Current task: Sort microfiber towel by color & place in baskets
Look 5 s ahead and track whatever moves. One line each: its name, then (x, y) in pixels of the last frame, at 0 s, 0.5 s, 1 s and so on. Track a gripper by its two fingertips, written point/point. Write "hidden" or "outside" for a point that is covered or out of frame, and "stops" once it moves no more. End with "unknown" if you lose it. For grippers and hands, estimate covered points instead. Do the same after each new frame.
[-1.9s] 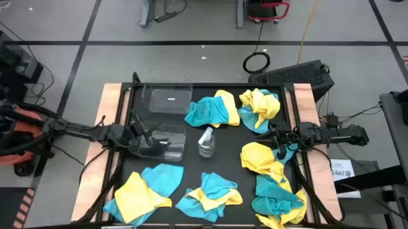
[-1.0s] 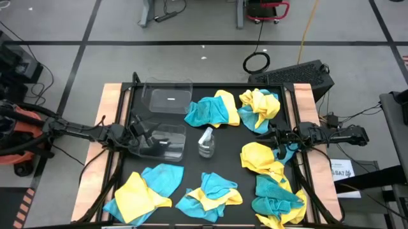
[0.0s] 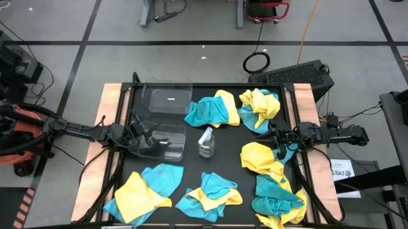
right gripper: (256, 137)/(257, 141) (256, 137)/(257, 141) (256, 137)/(257, 141) (256, 137)/(257, 141) (256, 130)/(257, 134) (271, 118)/(272, 121) (275, 111)/(275, 115) (255, 123)/(256, 127) (250, 139)/(252, 149) (251, 150)/(254, 161) (251, 156)/(253, 161)

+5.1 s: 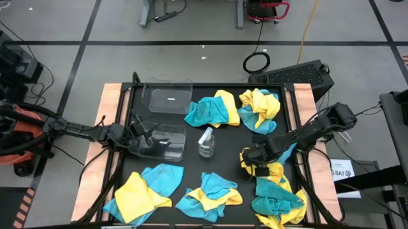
yellow microfiber towel: (261, 163) (249, 161) (245, 160) (241, 160) (238, 160) (237, 161) (232, 161) (227, 150) (221, 140) (213, 131) (195, 128)
light blue microfiber towel: (275, 153) (265, 153) (265, 153) (265, 154) (265, 155) (264, 155) (263, 154) stops
right gripper: (251, 158)/(252, 161) (244, 151)/(245, 154) (244, 149)/(246, 156) (245, 147)/(248, 157) (244, 146)/(247, 160) (234, 152)/(236, 164) (230, 156)/(231, 159) (230, 145)/(231, 148) (230, 133)/(230, 136) (226, 123)/(226, 127) (206, 121)/(206, 124)

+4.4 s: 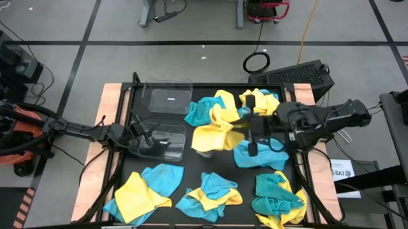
yellow microfiber towel: (217, 132) (198, 128) (180, 125) (170, 125) (171, 128) (173, 132) (174, 134) (174, 134) (174, 134) (174, 136) (172, 138)
left gripper: (161, 123)/(169, 141) (161, 123)/(169, 141) (161, 123)/(169, 141) (161, 123)/(169, 141) (161, 123)/(169, 141) (161, 123)/(169, 141) (159, 120)/(165, 133) (161, 123)/(164, 133) (170, 130)/(170, 140) (173, 130)/(174, 142) (172, 132)/(173, 142)
right gripper: (230, 124)/(230, 127) (210, 121)/(210, 124) (190, 118)/(190, 121) (178, 116)/(179, 121) (180, 115)/(184, 124) (181, 114)/(188, 128) (194, 112)/(203, 127) (230, 113)/(238, 127) (240, 115)/(247, 130) (242, 118)/(248, 133) (245, 125)/(250, 141)

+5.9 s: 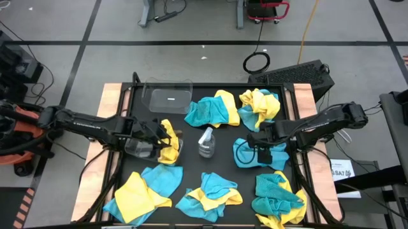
light blue microfiber towel: (260, 153) (258, 155) (247, 155) (240, 123) (220, 113) (217, 115) (215, 116) (212, 115) (204, 106) (188, 93) (173, 81)
left gripper: (170, 139)/(169, 142) (172, 134)/(173, 143) (178, 132)/(179, 134) (178, 98)/(179, 100) (189, 88)/(192, 102) (197, 93)/(198, 105) (205, 99)/(203, 108) (208, 99)/(206, 105) (199, 91)/(198, 94) (182, 80)/(182, 83) (168, 72)/(169, 75)
right gripper: (253, 145)/(256, 158) (256, 153)/(257, 156) (247, 146)/(248, 149) (241, 113)/(242, 116) (228, 99)/(229, 102) (222, 99)/(223, 103) (216, 100)/(217, 103) (213, 96)/(215, 103) (220, 89)/(224, 103) (233, 90)/(237, 105) (240, 92)/(244, 107)

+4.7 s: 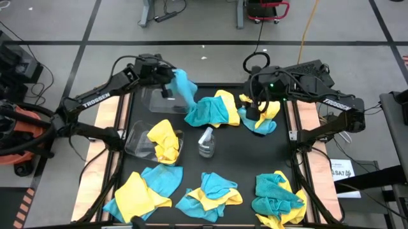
light blue microfiber towel: (182, 87) (167, 78) (173, 93) (173, 99) (173, 100) stops
teal microfiber towel: (207, 111) (207, 111) (207, 111) (207, 111) (207, 111) (206, 111) (206, 111) (208, 108) (211, 102) (213, 96) (210, 90)
left gripper: (176, 76)/(176, 79) (163, 69)/(164, 72) (170, 84)/(172, 86) (174, 97)/(177, 97) (170, 97)/(178, 97) (172, 98)/(178, 99) (180, 98)/(177, 107) (187, 96)/(180, 108) (191, 91)/(186, 105) (198, 88)/(194, 101) (205, 88)/(202, 98)
right gripper: (238, 91)/(243, 106) (241, 94)/(245, 108) (241, 95)/(245, 110) (241, 101)/(245, 115) (236, 107)/(241, 120) (231, 111)/(235, 123) (225, 114)/(227, 122) (222, 108)/(224, 113) (222, 95)/(223, 99) (220, 84)/(221, 88) (215, 78)/(216, 81)

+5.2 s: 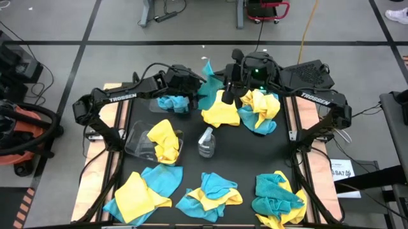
teal microfiber towel: (209, 87) (191, 87) (172, 87) (167, 93) (168, 100) stops
left gripper: (208, 88)/(206, 96) (190, 84)/(189, 89) (171, 79)/(173, 82) (165, 87)/(168, 87) (167, 97)/(170, 97) (165, 100)/(174, 96) (162, 98)/(176, 93) (164, 95)/(170, 96) (168, 92)/(159, 104) (178, 109)/(169, 120) (181, 114)/(171, 123)
right gripper: (214, 75)/(214, 78) (219, 80)/(221, 88) (224, 85)/(227, 98) (226, 90)/(229, 105) (227, 97)/(230, 112) (229, 104)/(232, 119) (231, 107)/(233, 122) (230, 106)/(233, 121) (229, 106)/(231, 120) (229, 106)/(231, 119) (227, 110)/(228, 114)

